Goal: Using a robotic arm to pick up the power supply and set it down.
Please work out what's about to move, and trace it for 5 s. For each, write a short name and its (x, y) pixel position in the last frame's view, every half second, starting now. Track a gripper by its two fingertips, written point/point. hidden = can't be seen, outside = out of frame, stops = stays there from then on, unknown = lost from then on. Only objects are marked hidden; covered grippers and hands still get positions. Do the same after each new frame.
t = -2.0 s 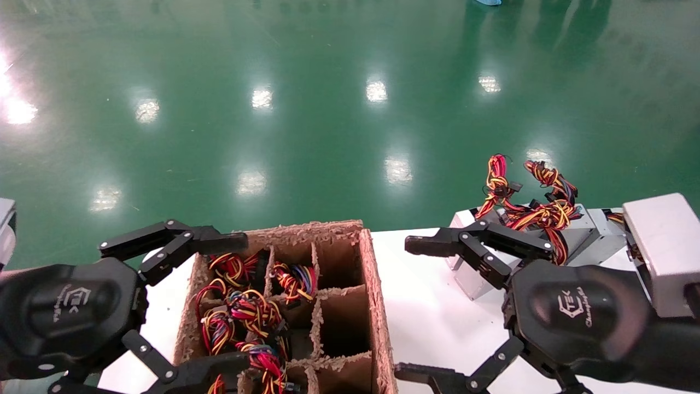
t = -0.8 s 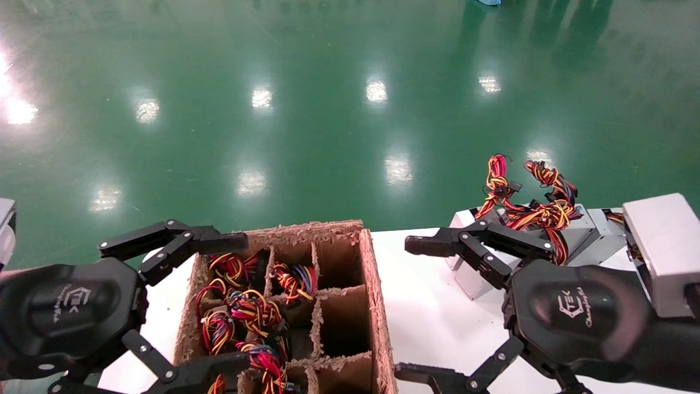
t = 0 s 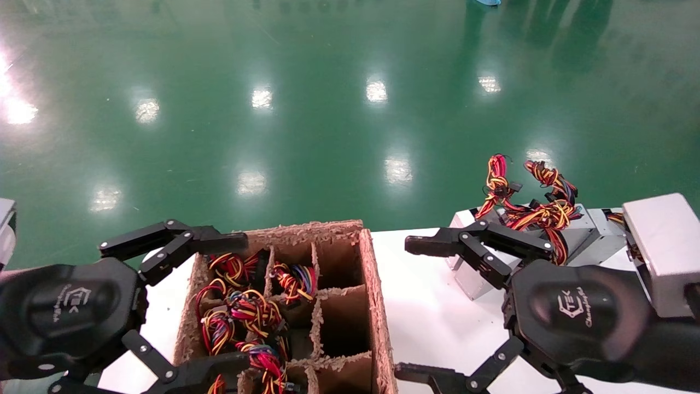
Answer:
grey power supply with bundled wires: (269, 375) (269, 375) (269, 375) (269, 375) (269, 375) (269, 376) (269, 375) (272, 372) (277, 362) (289, 325) (311, 274)
left gripper: (246, 241)/(247, 360) (246, 241)/(247, 360) (252, 245)/(255, 352) (261, 263)/(265, 327) (266, 279)/(269, 306) (267, 287)/(268, 297) stops
right gripper: (406, 244)/(395, 371) (406, 244)/(395, 371) (402, 252)/(393, 377) (318, 292)/(317, 389) (269, 323)/(273, 393) (254, 339)/(258, 390) (245, 345)/(248, 378) (245, 337)/(244, 362) (247, 314)/(243, 332) (253, 227)/(250, 243) (279, 137)/(274, 149)

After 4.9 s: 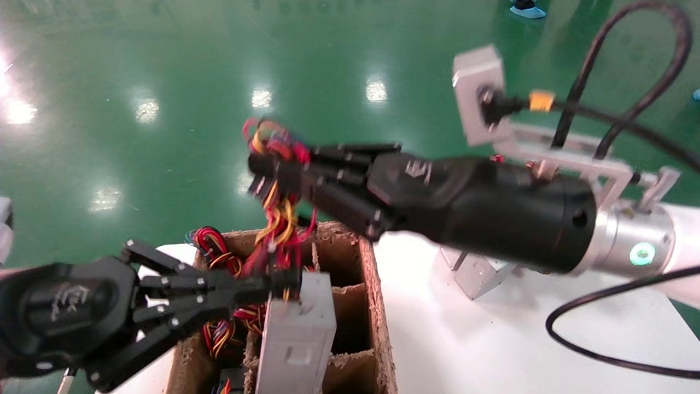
grey power supply with bundled wires: (292, 293) (388, 198) (485, 103) (655, 163) (642, 236) (595, 275) (564, 274) (532, 273) (506, 273) stops
right gripper: (255, 152)/(249, 164) (377, 76)/(371, 86) (500, 0)/(493, 8) outside outside (635, 188)/(629, 198) (597, 189)/(590, 198) (558, 189)/(552, 198) (525, 190)/(518, 198) (516, 190)/(510, 199) (526, 190)/(520, 199)

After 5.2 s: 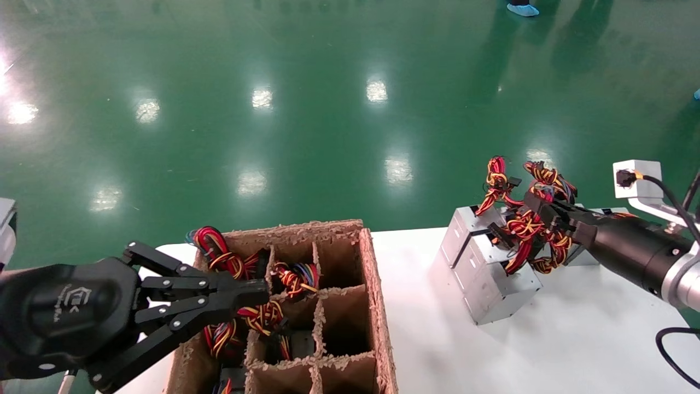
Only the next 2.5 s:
right gripper: (530, 190)/(524, 199) (524, 195)/(517, 205) (525, 182)/(501, 189) (529, 149)/(485, 164) (499, 172)/(454, 197) (458, 200)/(421, 243)

